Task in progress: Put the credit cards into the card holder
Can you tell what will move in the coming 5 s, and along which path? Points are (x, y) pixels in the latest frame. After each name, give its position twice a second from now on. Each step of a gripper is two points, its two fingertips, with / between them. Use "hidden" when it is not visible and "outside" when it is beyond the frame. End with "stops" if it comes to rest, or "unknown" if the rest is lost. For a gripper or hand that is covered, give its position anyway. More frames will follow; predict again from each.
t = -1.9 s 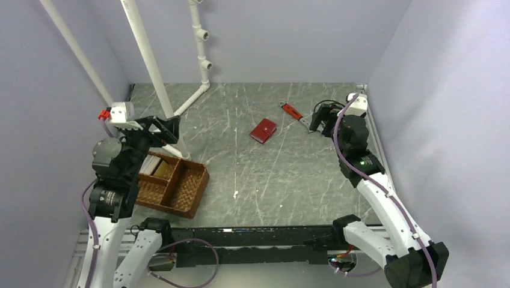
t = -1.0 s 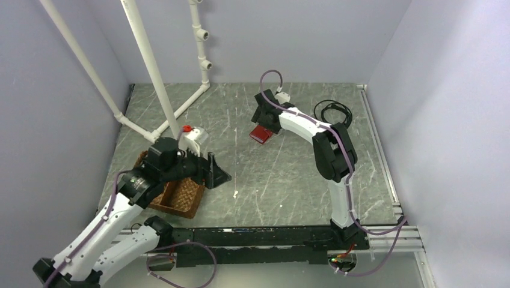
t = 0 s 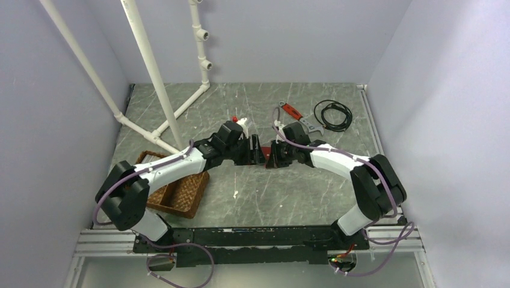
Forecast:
red card holder: (269, 156) (270, 157) (269, 160) (267, 161) (273, 165) (274, 168) (272, 169) (271, 170) (270, 169) stops
robot's left gripper: (254, 162)/(267, 161) (262, 144)/(280, 147) (264, 156)/(280, 165) (253, 158)/(265, 162) (263, 165)/(273, 163) (266, 169)/(273, 164) (259, 169)/(270, 165) (261, 174)/(272, 172) (256, 173)/(270, 171) stops
robot's right gripper: (267, 166)/(267, 166) (284, 167)/(284, 167) (290, 166)/(290, 166) (304, 170)/(304, 170) (279, 164)/(292, 165) (285, 168)/(291, 168) (289, 170)/(289, 170) (280, 172)/(290, 174) (285, 174)/(286, 174) (280, 168)/(281, 168) (280, 168)/(280, 168)

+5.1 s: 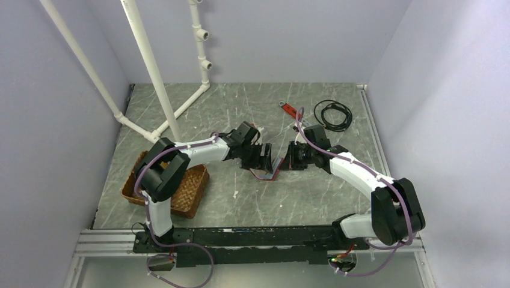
robot's left gripper: (257, 171)/(272, 172) (253, 165)/(265, 165) (246, 167)/(258, 167) (266, 159)/(273, 159) (261, 168)/(265, 169) (261, 168)/(265, 169) (261, 168)/(265, 169) (255, 160)/(263, 160) (259, 161)/(267, 161) (261, 165)/(270, 163) (262, 166)/(269, 165)
robot's right gripper: (280, 168)/(280, 168) (285, 168)/(285, 168) (293, 169)/(293, 169) (288, 163)/(296, 164) (284, 169)/(290, 171) (283, 171)/(289, 173) (277, 167)/(282, 169) (272, 165)/(276, 168) (269, 164)/(274, 166) stops

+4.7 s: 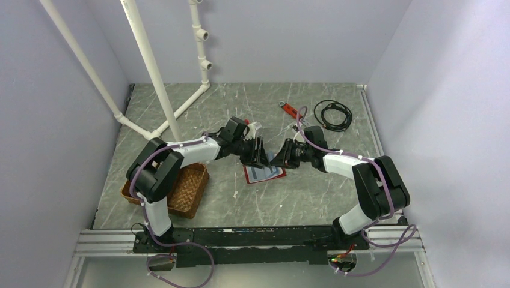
red card holder: (265, 168) (265, 168) (265, 168) (263, 170) (263, 170) (263, 170) (263, 170) (261, 172) (258, 173) stops
robot's left gripper: (263, 166)/(270, 166) (259, 168)/(266, 167) (256, 167)/(264, 166) (251, 170)/(256, 170) (250, 170)/(251, 170) (251, 171)/(251, 171) (251, 171)/(252, 171) (250, 171)/(253, 171) (249, 173)/(258, 171) (253, 168)/(263, 167) (254, 170)/(263, 169)
robot's right gripper: (270, 163)/(272, 164) (271, 163)/(272, 163) (270, 164)/(270, 164) (275, 167)/(275, 167) (276, 167)/(276, 167) (276, 170)/(276, 170) (273, 169)/(273, 169) (265, 171)/(265, 171) stops

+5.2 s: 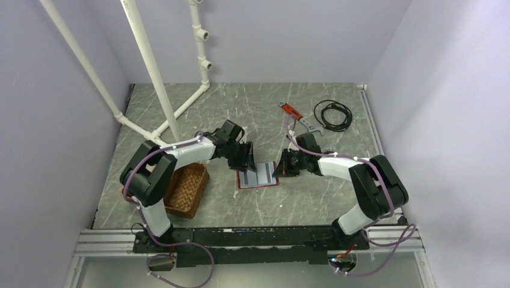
robot's left gripper: (247, 171)/(256, 170) (239, 173)/(249, 173) (239, 176)/(244, 176) (240, 176)/(245, 175) (242, 176)/(245, 175) (223, 165)/(239, 165) (156, 176)/(181, 165) (118, 177)/(137, 158) (129, 164)/(153, 161) (139, 165)/(156, 166) (145, 162)/(162, 164)
robot's right gripper: (273, 174)/(273, 175) (261, 168)/(266, 167) (253, 172)/(256, 172) (253, 173)/(255, 174) (252, 174)/(255, 175) (258, 165)/(264, 164) (256, 166)/(262, 164) (250, 175)/(255, 172) (243, 190)/(247, 183) stops

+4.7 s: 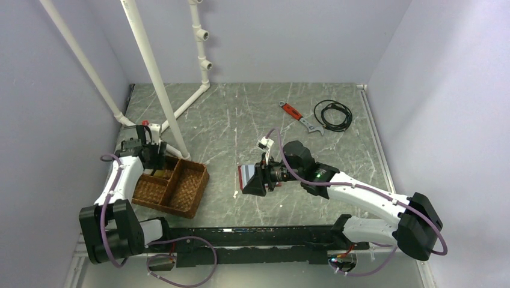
orange credit card with black stripe: hidden hidden hidden hidden hidden hidden (202, 163) (206, 158) (241, 153) (264, 169) (267, 179)
robot's left gripper: (141, 163)/(160, 165) (145, 163)/(164, 166) (147, 163)/(153, 164) (150, 162)/(150, 162) (140, 152)/(140, 152) (165, 166)/(165, 166) (196, 158)/(196, 158) (199, 154)/(199, 154) (195, 155)/(202, 152) (215, 167)/(225, 169) (243, 172)/(253, 174)
robot's right gripper: (243, 191)/(247, 183) (243, 191)/(248, 184) (243, 191)/(248, 184) (243, 192)/(248, 184) (243, 191)/(248, 184) (241, 184)/(249, 180) (221, 167)/(220, 170) (214, 167)/(213, 168) (240, 156)/(240, 156) (268, 182)/(268, 182) (272, 187)/(272, 187)

